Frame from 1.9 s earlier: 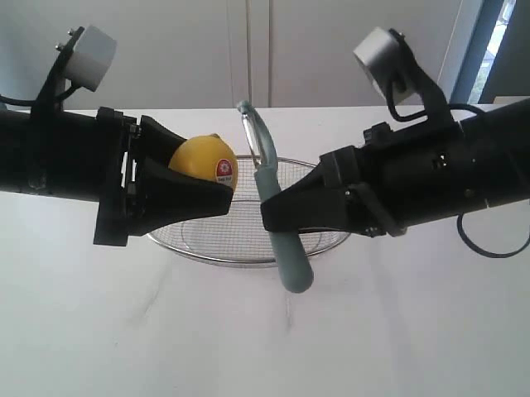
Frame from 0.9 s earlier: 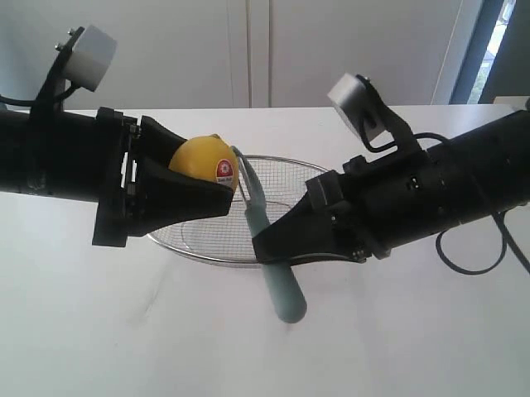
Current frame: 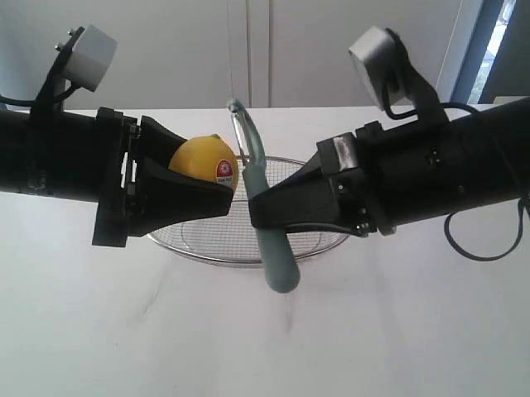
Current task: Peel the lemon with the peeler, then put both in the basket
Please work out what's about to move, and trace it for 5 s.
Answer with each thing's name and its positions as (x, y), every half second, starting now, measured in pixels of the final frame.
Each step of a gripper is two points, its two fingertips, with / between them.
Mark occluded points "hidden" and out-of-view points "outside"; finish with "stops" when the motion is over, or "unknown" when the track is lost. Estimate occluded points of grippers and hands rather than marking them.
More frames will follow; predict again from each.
teal peeler: (263, 199) (273, 219) (274, 234) (264, 237) (266, 218) (276, 218) (269, 239) (264, 236) (262, 214) (272, 212) (313, 220)
robot's right gripper: (250, 217)/(264, 223) (269, 228)/(285, 232) (261, 252)/(276, 257) (250, 256)/(263, 261) (253, 233)/(268, 237) (264, 235)/(280, 239) (258, 256)/(273, 260) (252, 256)/(266, 260) (249, 236)/(263, 241) (257, 229)/(271, 231) (305, 242)/(323, 242)

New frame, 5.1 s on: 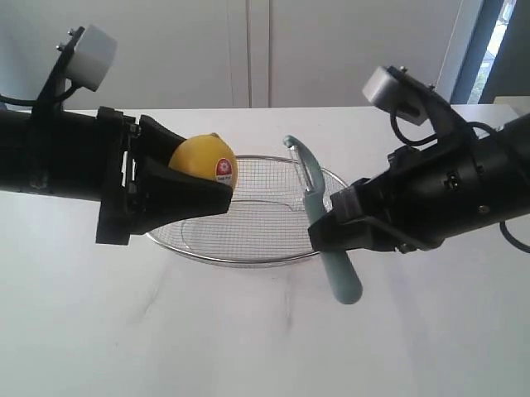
yellow lemon: (203, 167) (201, 165) (199, 161) (196, 153) (196, 148) stops
teal peeler: (322, 222) (337, 202) (347, 187) (337, 187) (327, 176) (322, 157) (302, 159) (283, 181) (284, 192) (285, 203) (283, 214)
robot's left gripper: (217, 169)/(232, 201) (212, 164)/(229, 196) (210, 163)/(229, 194) (205, 153)/(228, 180) (203, 151)/(227, 177) stops
robot's right gripper: (311, 240)/(329, 240) (324, 218)/(343, 218) (339, 205)/(358, 204) (326, 207)/(345, 206) (316, 195)/(334, 193) (322, 171)/(338, 166) (308, 179)/(321, 172) (282, 194)/(295, 186) (286, 210)/(297, 200) (285, 217)/(296, 207) (286, 221)/(296, 212)

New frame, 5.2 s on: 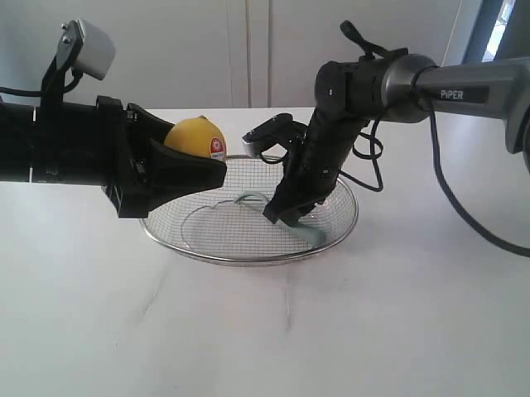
yellow lemon: (195, 146) (195, 146) (195, 146) (195, 146) (195, 146) (195, 146) (194, 146) (193, 146) (181, 155) (165, 167) (193, 164)
robot's left gripper: (202, 150)/(226, 175) (202, 150)/(226, 175) (202, 150)/(226, 175) (202, 150)/(226, 175) (202, 150)/(226, 175) (202, 150)/(226, 175) (202, 150)/(226, 175) (200, 148)/(225, 174) (186, 161)/(213, 186) (145, 169)/(177, 194) (177, 171)/(210, 201)
robot's right gripper: (284, 222)/(298, 210) (283, 223)/(299, 209) (281, 201)/(298, 188) (290, 201)/(296, 198) (297, 185)/(298, 185) (382, 155)/(382, 155) (438, 158)/(438, 158) stops

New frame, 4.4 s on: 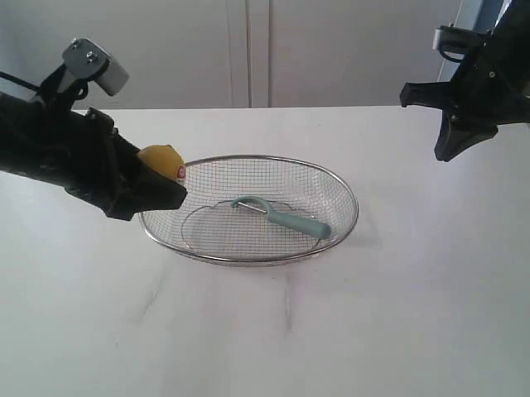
yellow lemon: (160, 168) (187, 164) (201, 169) (194, 186) (190, 200) (197, 202) (200, 206) (209, 208) (213, 208) stops
robot's left gripper: (155, 174)/(185, 198) (169, 173)/(202, 203) (203, 167)/(234, 192) (197, 181)/(226, 208) (180, 194)/(211, 217) (189, 203)/(220, 223) (195, 203)/(226, 222) (196, 200)/(232, 220) (194, 175)/(231, 195) (189, 187)/(200, 192) (136, 176)/(139, 176)
robot's right gripper: (439, 158)/(439, 158) (439, 158)/(439, 158) (439, 158)/(439, 158) (439, 158)/(439, 158) (438, 157)/(438, 157) (437, 154)/(437, 154) (436, 148)/(436, 148) stops

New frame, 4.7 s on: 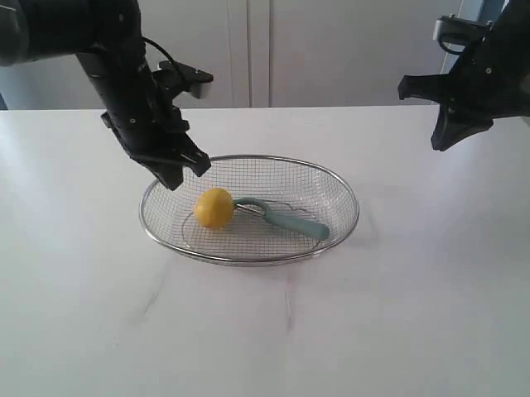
robot's left gripper: (176, 185)/(179, 186) (116, 176)/(119, 177) (93, 173)/(96, 174) (101, 161)/(104, 161) (108, 147)/(111, 148) (108, 135)/(111, 136) (98, 120)/(101, 121) (84, 141)/(87, 141) (49, 168)/(53, 169) outside outside

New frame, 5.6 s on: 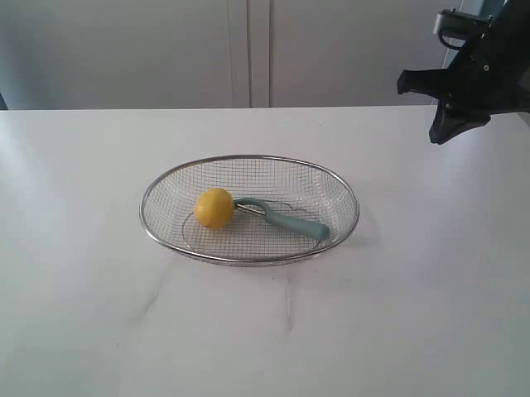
robot's right gripper: (433, 140)/(433, 140) (433, 140)/(433, 140) (433, 140)/(433, 140) (433, 140)/(433, 140) (433, 140)/(433, 140) (440, 117)/(440, 117) (491, 80)/(491, 80) outside outside stops

